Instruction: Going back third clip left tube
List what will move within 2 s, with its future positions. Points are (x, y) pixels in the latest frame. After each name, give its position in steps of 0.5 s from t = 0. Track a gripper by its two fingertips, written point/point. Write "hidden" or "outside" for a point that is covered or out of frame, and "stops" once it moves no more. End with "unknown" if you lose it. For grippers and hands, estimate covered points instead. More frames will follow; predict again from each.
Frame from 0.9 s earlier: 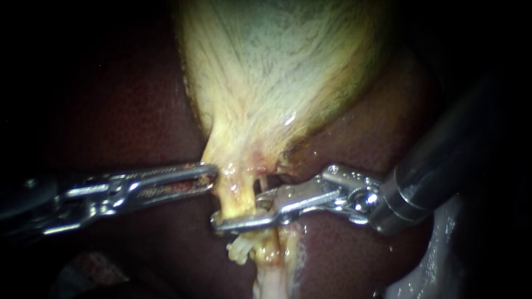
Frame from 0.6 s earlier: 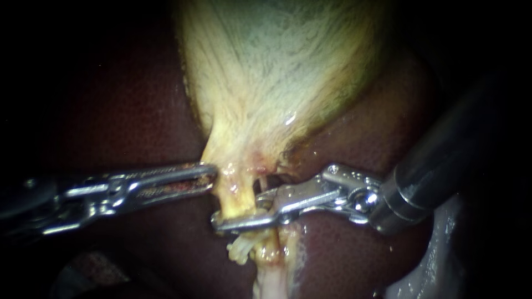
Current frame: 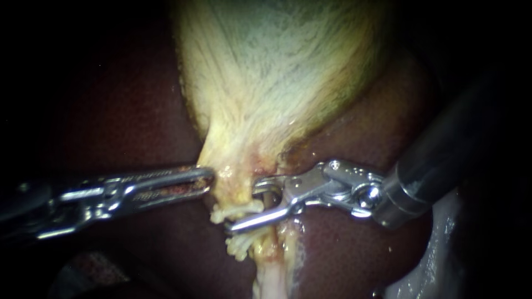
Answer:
white surgical clip: (237, 211) (238, 214) (236, 213) (247, 209) (258, 207)
yellowish duct with two clips: (241, 213) (240, 214) (239, 214) (250, 211) (260, 210)
left gripper: (214, 173)/(209, 186) (212, 174)/(208, 189) (209, 174)/(206, 188) (224, 170)/(221, 184) (244, 169)/(239, 184)
right gripper: (228, 230)/(234, 190) (263, 223)/(254, 185) (318, 208)/(308, 163) (323, 205)/(315, 158) (322, 206)/(313, 158)

